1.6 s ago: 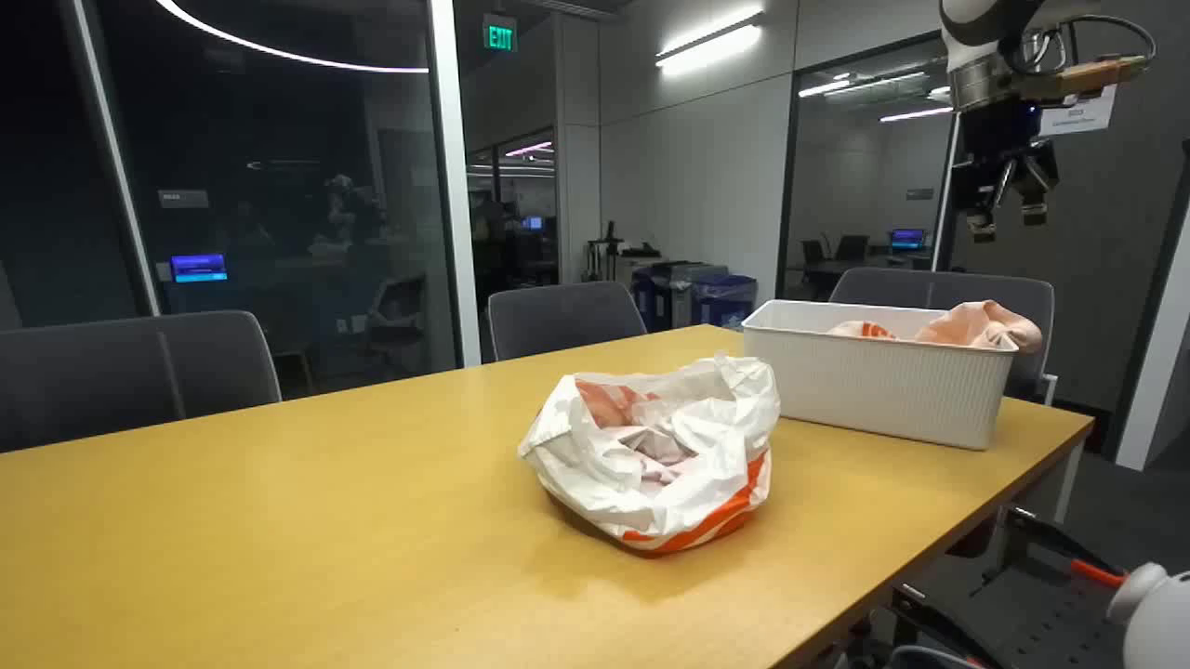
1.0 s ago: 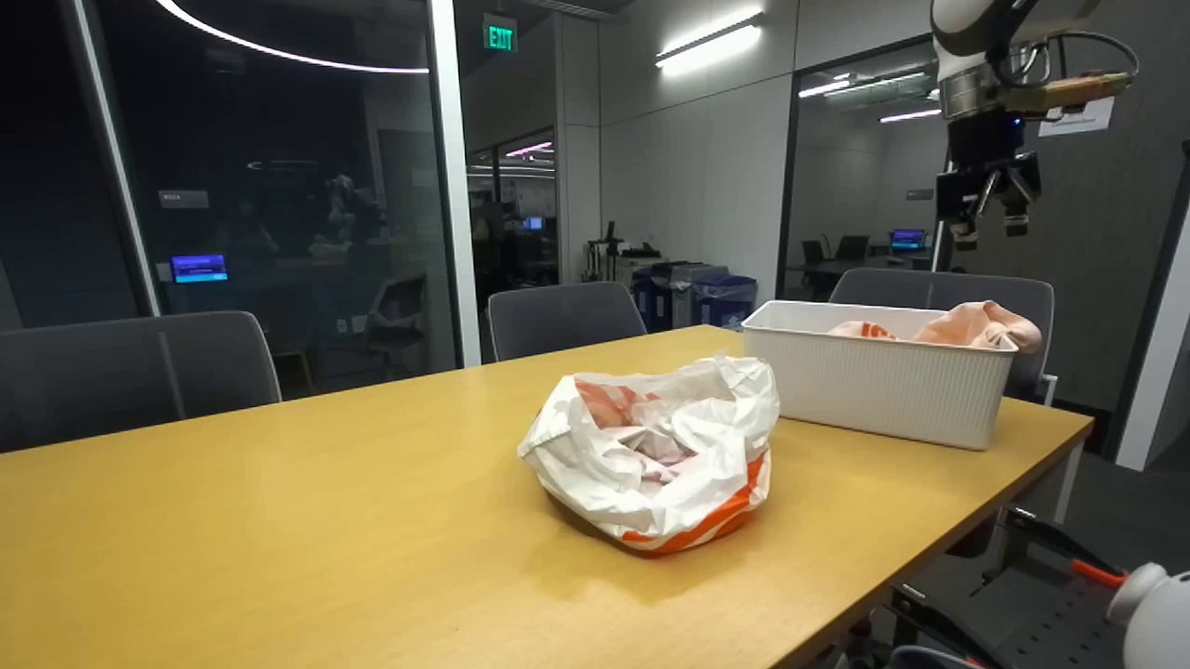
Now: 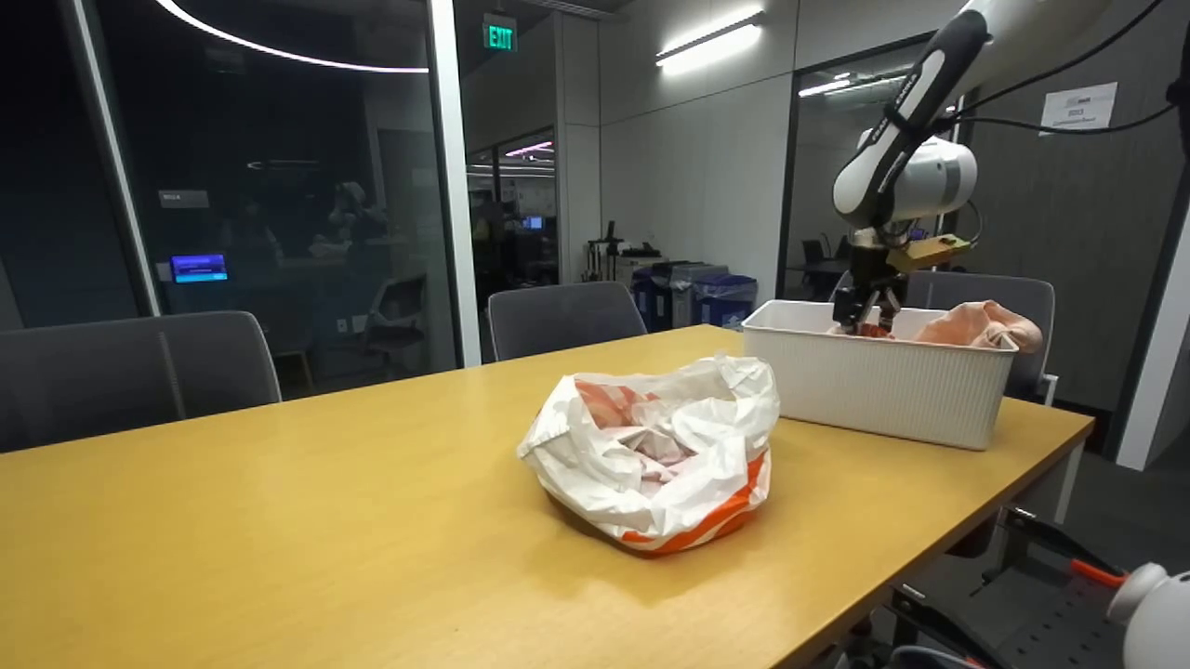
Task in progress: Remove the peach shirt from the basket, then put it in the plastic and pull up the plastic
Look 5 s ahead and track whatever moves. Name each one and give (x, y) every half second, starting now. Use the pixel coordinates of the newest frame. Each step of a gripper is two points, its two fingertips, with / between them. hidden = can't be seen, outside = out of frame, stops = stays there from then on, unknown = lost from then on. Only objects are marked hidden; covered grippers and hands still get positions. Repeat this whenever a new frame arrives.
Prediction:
peach shirt: (924, 347) (924, 346) (920, 339) (890, 298) (880, 232) (916, 188) (855, 298) (856, 372) (868, 405) (868, 417) (875, 451)
gripper: (884, 331)/(853, 343) (872, 337)/(862, 340) (865, 320)/(865, 320) (857, 214)/(857, 214) (869, 96)/(869, 96) (896, 68)/(896, 68) (854, 207)/(854, 207) (902, 319)/(901, 319) (907, 334)/(906, 334) (912, 360)/(912, 360) (905, 384)/(905, 384)

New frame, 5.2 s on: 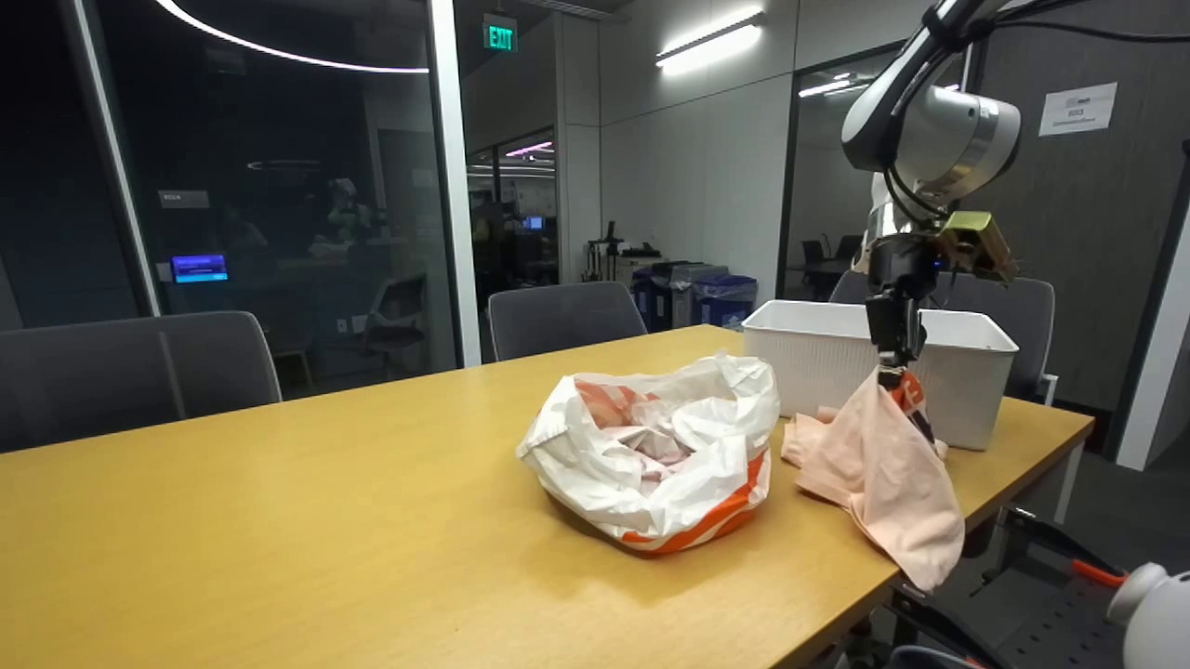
peach shirt: (880, 470) (881, 468) (882, 469) (883, 471) (883, 472) (881, 474) (879, 477) (878, 477) (878, 473) (878, 452) (889, 431)
gripper: (897, 388)/(897, 388) (880, 398)/(880, 398) (887, 400)/(882, 403) (884, 384)/(871, 394) (910, 404)/(899, 416) (894, 431)/(889, 453) (880, 461)/(873, 486) (878, 478)/(873, 495) (875, 486)/(874, 490) (861, 436)/(861, 436) (894, 434)/(894, 434)

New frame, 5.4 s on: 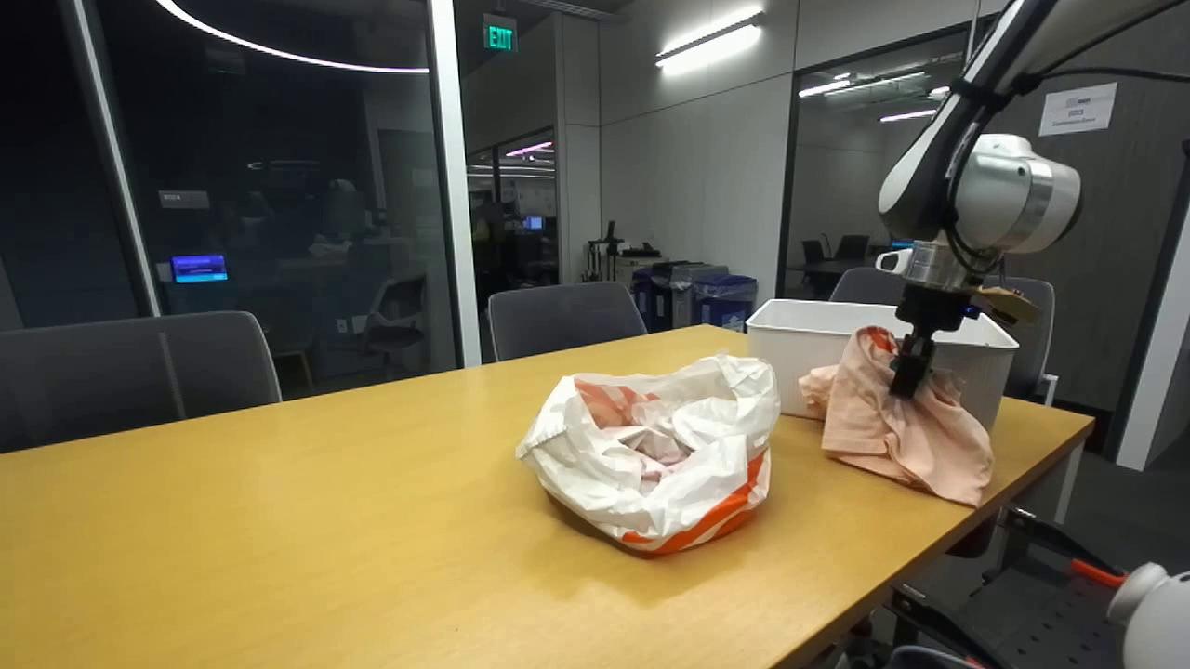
peach shirt: (898, 418) (869, 324) (852, 217) (774, 281) (703, 340) (675, 370) (677, 400) (673, 413) (669, 426) (666, 439) (668, 439)
gripper: (895, 409)/(895, 409) (874, 314)/(874, 314) (852, 218)/(852, 218) (765, 254)/(765, 254) (707, 333)/(707, 333) (674, 351)/(674, 351) (680, 393)/(680, 393) (688, 437)/(688, 437) (677, 447)/(677, 447) (672, 444)/(678, 463) (687, 408)/(696, 436)

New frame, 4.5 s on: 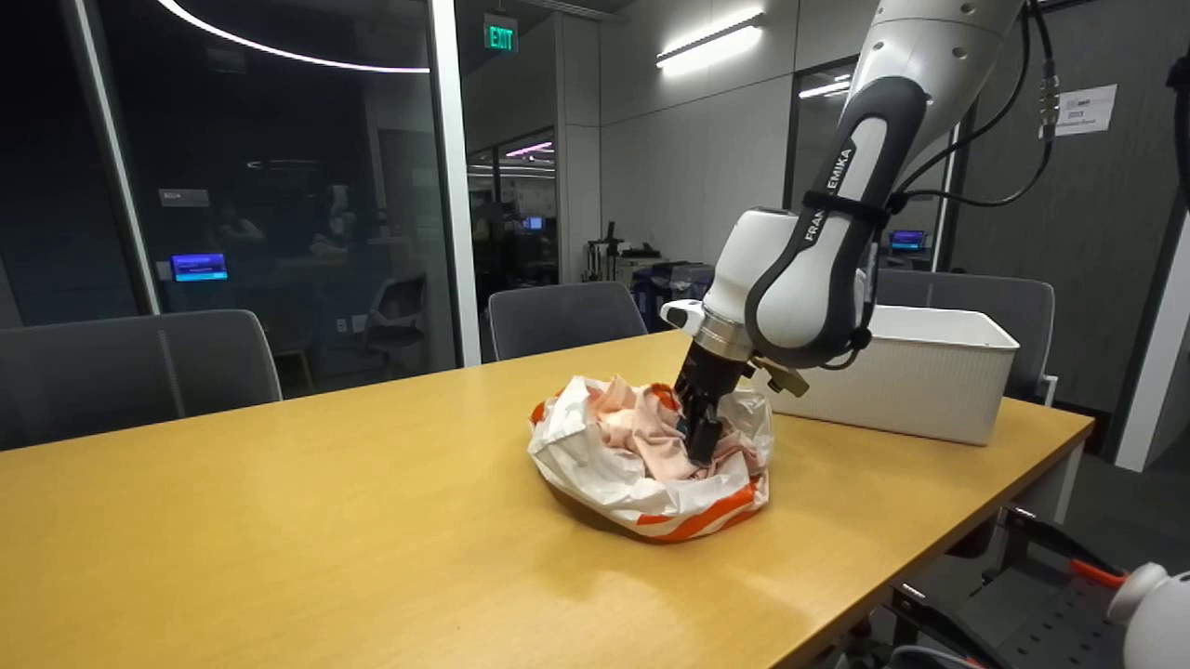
gripper: (673, 446)/(678, 463) (686, 411)/(695, 440) (717, 340)/(721, 365) (723, 347)/(728, 373) (747, 281)/(740, 303) (806, 246)/(787, 270) (828, 288)/(806, 312) (809, 283)/(786, 302) (768, 298)/(748, 307) (762, 346)/(749, 353) (758, 389)/(745, 397)

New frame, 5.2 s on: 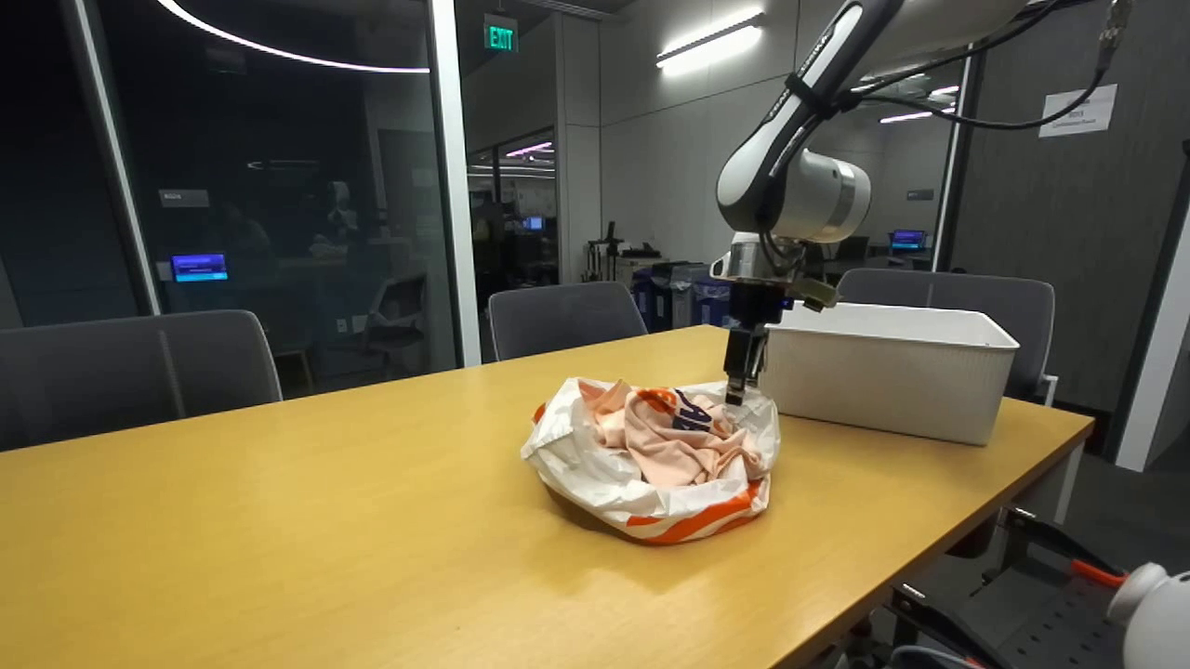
peach shirt: (673, 439) (673, 439) (672, 438) (689, 433) (718, 418) (731, 414) stops
white and orange plastic bag: (653, 459) (653, 459) (652, 458) (672, 443) (716, 413) (734, 406) (736, 413) (737, 418) stops
gripper: (748, 397)/(736, 405) (730, 407)/(726, 413) (727, 408)/(727, 408) (739, 371)/(739, 371) (776, 296)/(776, 296) (796, 289)/(796, 288) (808, 301)/(803, 294) (766, 258)/(762, 249) (710, 333)/(706, 345) (705, 382)/(695, 407) (686, 396)/(669, 419)

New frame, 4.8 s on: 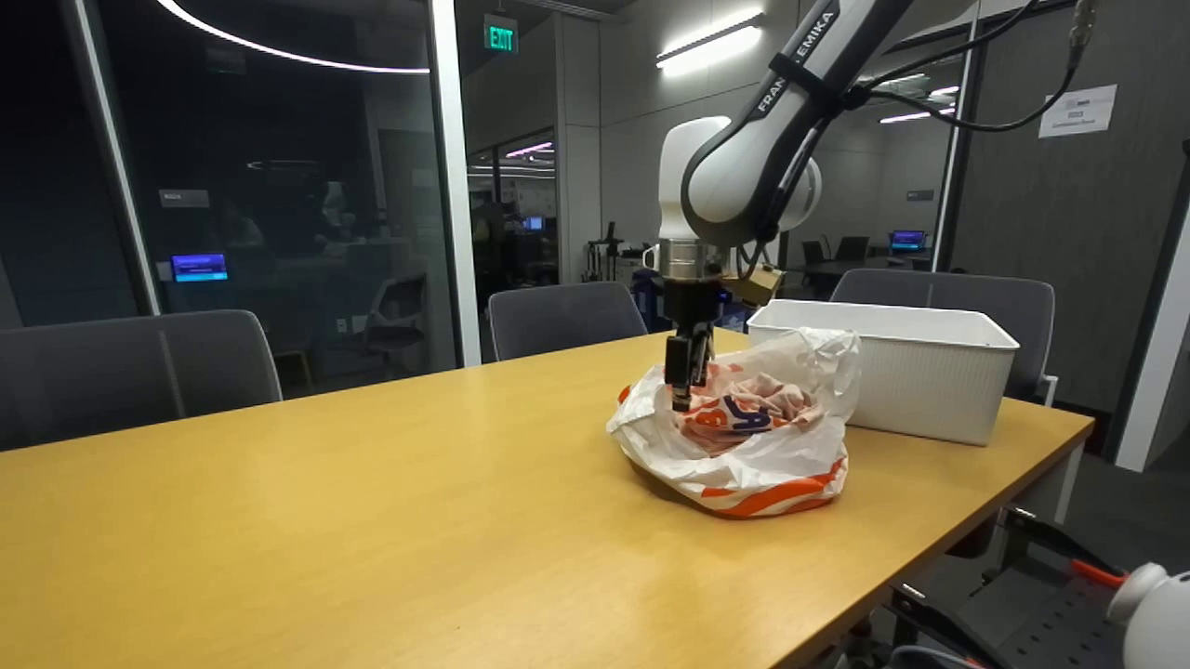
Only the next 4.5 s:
gripper: (698, 386)/(683, 411) (658, 401)/(638, 424) (646, 412)/(629, 436) (638, 428)/(631, 440) (635, 425)/(635, 425) (626, 347)/(626, 347) (650, 324)/(650, 324) (667, 325)/(665, 329) (714, 274)/(708, 282) (740, 267)/(731, 278)

